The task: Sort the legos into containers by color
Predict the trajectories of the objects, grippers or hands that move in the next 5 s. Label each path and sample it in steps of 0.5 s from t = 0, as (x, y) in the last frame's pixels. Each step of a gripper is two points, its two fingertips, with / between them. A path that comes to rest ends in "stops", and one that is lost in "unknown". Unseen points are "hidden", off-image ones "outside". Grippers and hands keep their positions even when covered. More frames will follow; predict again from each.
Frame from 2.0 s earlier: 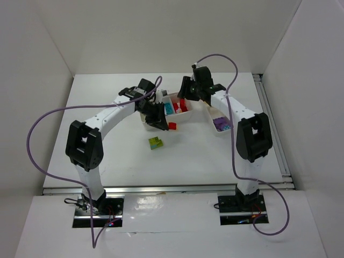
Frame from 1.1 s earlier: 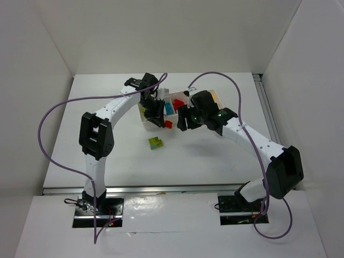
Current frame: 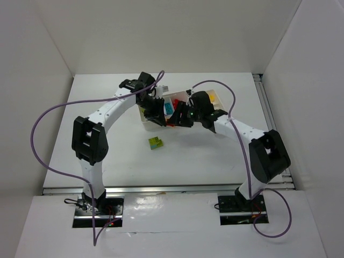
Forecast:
red lego brick: (170, 122) (170, 121) (175, 116) (179, 109) (182, 104) (182, 104) hidden (182, 104) stops
long yellow lego brick: (169, 124) (169, 123) (169, 120) (168, 116) (170, 109) (177, 105) (184, 101) (184, 100) (186, 97) (205, 92) (214, 96)
robot's left gripper: (163, 125)/(164, 125) (163, 124)/(164, 124) (159, 122)/(160, 122) (159, 121)/(160, 121) (163, 111)/(164, 111) (169, 111)/(170, 111) (177, 104)/(178, 104) (178, 105)/(179, 105) (175, 103)/(180, 105) (158, 104)/(174, 109) (144, 102)/(159, 103)
robot's right gripper: (167, 122)/(174, 124) (169, 122)/(173, 123) (179, 110)/(183, 111) (180, 96)/(184, 97) (179, 98)/(189, 101) (196, 89)/(205, 96) (187, 96)/(191, 110) (184, 93)/(185, 105) (182, 92)/(184, 98) (207, 85)/(211, 90) (216, 91)/(220, 95)

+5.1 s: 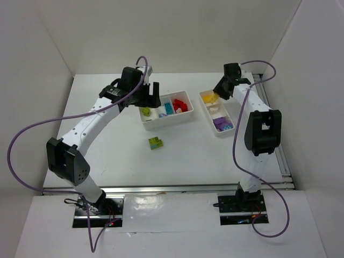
long lime green lego brick: (157, 145) (157, 145) (157, 145) (157, 145) (157, 145) hidden (157, 146) (159, 146) (161, 147) (163, 147) (167, 125)
lime green lego brick: (154, 141) (154, 141) (154, 141) (154, 141) (154, 141) hidden hidden hidden (158, 143) (160, 143) (161, 122)
robot's left gripper: (143, 102)/(159, 103) (143, 102)/(159, 104) (143, 102)/(159, 104) (144, 103)/(159, 105) (144, 105)/(159, 107) (143, 144)/(158, 146) (144, 138)/(159, 145) (153, 141)/(162, 146) (158, 140)/(168, 145) (158, 143)/(166, 147) (163, 123)/(166, 123)
robot's right gripper: (215, 92)/(220, 96) (214, 95)/(219, 98) (212, 94)/(217, 97) (208, 90)/(216, 95) (213, 82)/(221, 87) (217, 94)/(228, 100) (216, 94)/(227, 101) (216, 95)/(227, 101) (216, 95)/(226, 101) (216, 95)/(226, 101) (204, 101)/(214, 105)

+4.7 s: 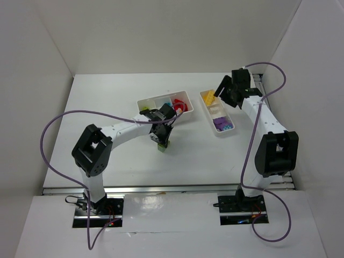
long lime green lego brick: (163, 147) (169, 115) (172, 108) (174, 108) (168, 105) (167, 105) (168, 106) (161, 96) (153, 105) (151, 111) (150, 114)
small teal lego brick: hidden (165, 109) (166, 109) (168, 110) (163, 107) (162, 107) (160, 108) (139, 108) (133, 108) (139, 109) (151, 111)
lime green lego brick: (161, 143) (161, 113) (162, 106) (163, 106) (158, 103) (157, 104) (156, 105) (135, 105) (128, 106) (135, 107) (146, 108)
robot's left gripper: (162, 144)/(163, 144) (160, 110)/(163, 110) (165, 108)/(166, 108) (165, 109)/(165, 108) (157, 104)/(157, 104) (159, 108)/(160, 107) (159, 108)/(159, 108) (135, 108)/(136, 107) (128, 108)/(130, 107) (131, 108)/(133, 106) (149, 111)/(149, 111)
robot's right gripper: (215, 95)/(226, 101) (198, 105)/(205, 108) (180, 110)/(183, 108) (174, 112)/(175, 110) (173, 114)/(173, 112) (167, 111)/(167, 110) (166, 109)/(166, 109) (159, 96)/(163, 96) (147, 106)/(152, 105) (155, 105)/(165, 104) (153, 105)/(158, 102)

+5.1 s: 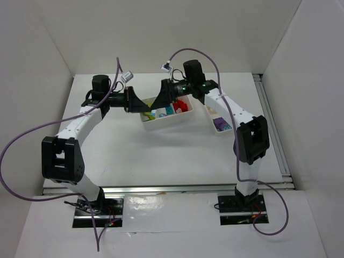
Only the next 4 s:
small teal lego brick: (154, 111) (154, 109) (155, 110) (162, 106) (167, 105) stops
lime green lego brick: (149, 109) (149, 105) (144, 103) (143, 105) (144, 104) (156, 102) (150, 109) (150, 111) (145, 110)
robot's left gripper: (150, 110)/(150, 110) (150, 107)/(150, 107) (146, 104)/(146, 104) (142, 104)/(143, 103) (143, 105)/(144, 104) (154, 105)/(157, 104) (149, 108)/(153, 107) (142, 111)/(156, 108) (135, 98)/(151, 95)
robot's right gripper: (151, 107)/(155, 105) (152, 108)/(153, 107) (156, 108)/(157, 108) (165, 102)/(170, 103) (159, 102)/(170, 103) (201, 89)/(208, 90) (209, 101)/(221, 105) (211, 101)/(227, 107) (226, 101)/(243, 109)

